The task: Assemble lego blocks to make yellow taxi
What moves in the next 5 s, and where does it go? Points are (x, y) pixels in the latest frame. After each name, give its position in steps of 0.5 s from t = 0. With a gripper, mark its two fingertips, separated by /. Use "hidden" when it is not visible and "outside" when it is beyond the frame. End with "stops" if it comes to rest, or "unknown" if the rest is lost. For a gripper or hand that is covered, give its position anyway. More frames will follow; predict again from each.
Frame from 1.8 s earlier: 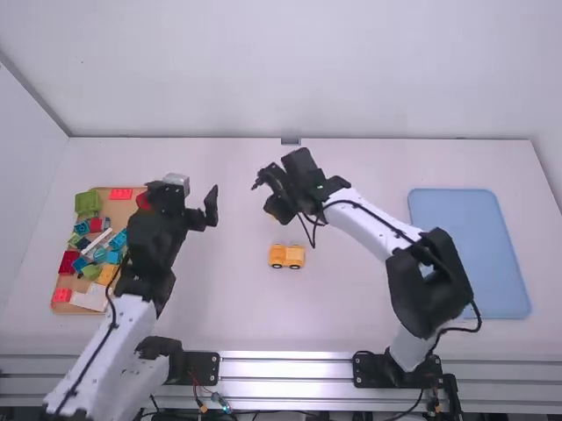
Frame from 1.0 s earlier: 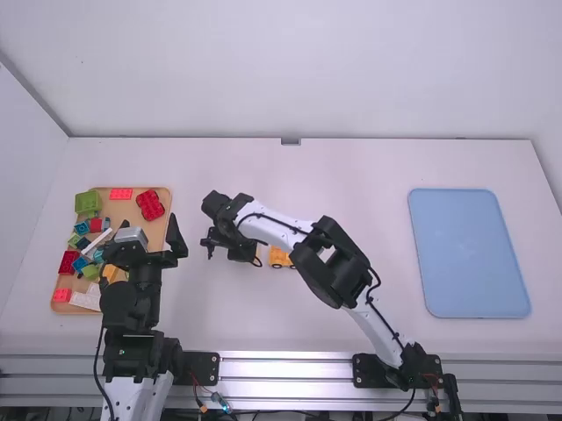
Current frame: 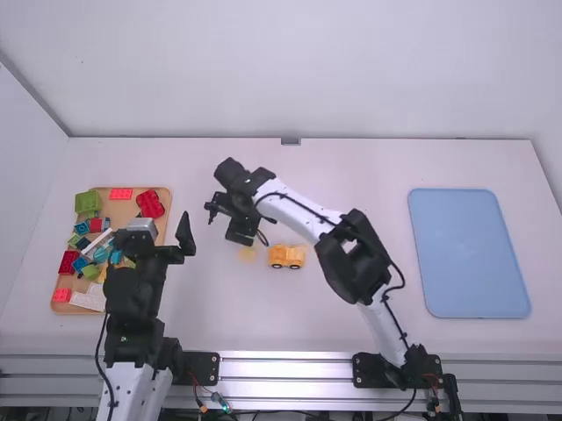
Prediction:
robot's left gripper: (144, 214)/(186, 213) (194, 199)/(226, 214) (241, 221)/(248, 251) (248, 236)/(242, 265) (251, 243)/(247, 264) (249, 250)/(248, 259) (247, 243)/(252, 247) (243, 250)/(249, 245) (244, 268)/(246, 241) (239, 267)/(246, 237) (221, 206)/(256, 197)
robot's right gripper: (240, 238)/(250, 206) (283, 208)/(307, 180) (327, 216)/(360, 199) (330, 216)/(365, 201) stops

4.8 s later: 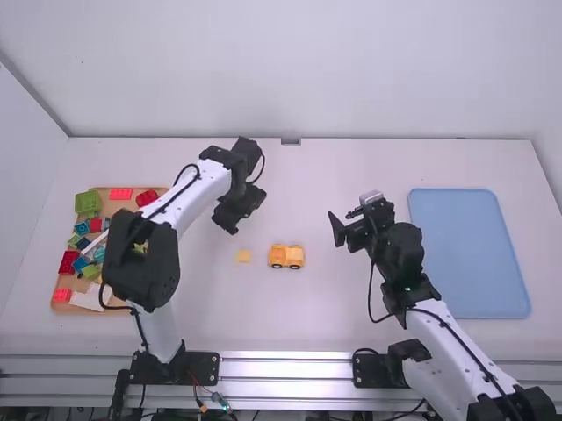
small yellow lego block: (242, 255) (242, 255) (242, 255) (242, 255) (242, 255) (242, 255) (242, 257) (242, 251) (252, 250) (265, 251) (278, 252)
robot's left gripper: (234, 229)/(254, 207) (213, 178)/(246, 193) (230, 212)/(230, 241) (240, 228)/(240, 262) (243, 238)/(244, 268) (245, 245)/(245, 266) (245, 253)/(245, 262) (245, 251)/(246, 258) (266, 240)/(265, 248) (278, 249)/(278, 257) (280, 247)/(280, 254)
robot's right gripper: (329, 212)/(364, 196) (329, 212)/(364, 196) (328, 211)/(363, 195) (314, 223)/(343, 196) (307, 233)/(333, 201) (306, 235)/(331, 201) (306, 235)/(330, 201) (308, 236)/(332, 203) (315, 249)/(334, 217) (308, 273)/(316, 239) (289, 272)/(290, 239)

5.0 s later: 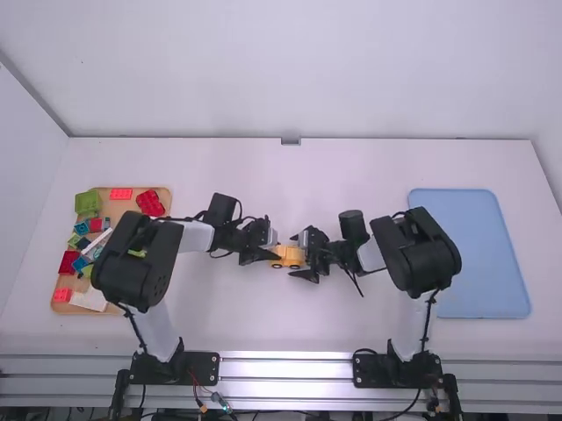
robot's right gripper: (289, 272)/(290, 239) (286, 262)/(287, 246) stops

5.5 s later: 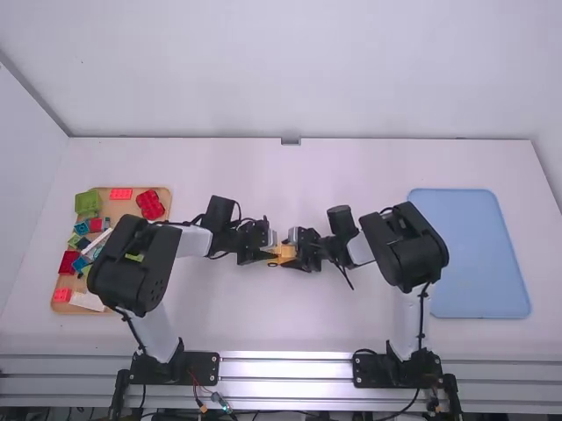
small yellow lego block: (274, 251) (273, 252) (271, 252) (269, 253) (270, 252) (255, 256) (245, 258) stops
robot's left gripper: (276, 242)/(277, 256) (276, 247)/(276, 254) (275, 249)/(275, 256) (277, 243)/(277, 265) (275, 237)/(276, 259) (266, 231)/(270, 262) (237, 230)/(240, 263) (243, 241)/(241, 271) (244, 249)/(243, 262) (244, 241)/(242, 267) (245, 240)/(237, 271)

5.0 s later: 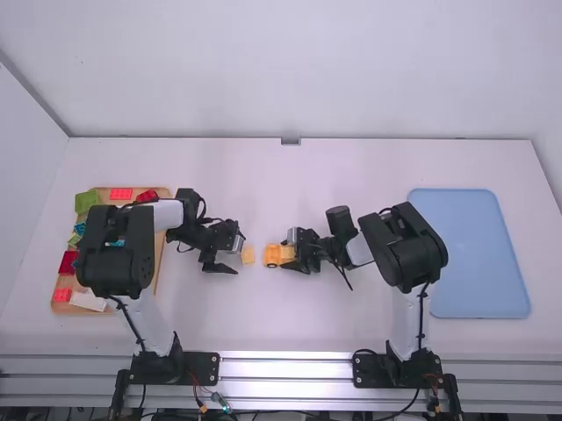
small yellow lego block: (248, 255) (248, 255) (248, 255) (248, 262) (249, 265) (244, 263) (238, 260) (233, 258) (235, 258) (239, 260) (240, 260)
robot's left gripper: (245, 240)/(237, 271) (237, 222)/(256, 243) (220, 243)/(250, 237) (231, 258)/(251, 251) (235, 263)/(256, 258) (243, 262)/(250, 261) (236, 257)/(244, 255) (226, 258)/(233, 255) (233, 262)/(236, 255) (237, 271)/(239, 240) (221, 247)/(240, 220)
robot's right gripper: (281, 265)/(282, 244) (281, 264)/(282, 244) (284, 261)/(286, 241) (284, 261)/(286, 240) (282, 263)/(283, 242) (281, 269)/(283, 238) (294, 266)/(298, 234) (307, 269)/(311, 234) (306, 270)/(311, 234) stops

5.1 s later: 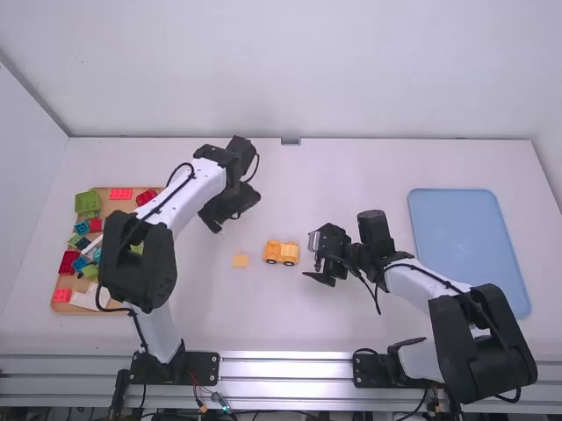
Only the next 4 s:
small yellow lego block: (240, 261) (240, 261) (240, 261) (240, 261) (240, 261) (241, 262) (241, 262) (241, 251) (245, 245)
robot's left gripper: (218, 230)/(246, 208) (225, 193)/(249, 217) (235, 217)/(233, 251) (241, 238)/(243, 269) (240, 253)/(240, 275) (243, 254)/(243, 273) (243, 258)/(243, 266) (244, 247)/(245, 254) (245, 241)/(246, 248)
robot's right gripper: (303, 272)/(309, 235) (303, 271)/(309, 235) (301, 265)/(308, 229) (301, 263)/(308, 227) (301, 263)/(308, 227) (300, 263)/(308, 227) (299, 264)/(306, 227) (299, 266)/(306, 230) (291, 267)/(297, 234)

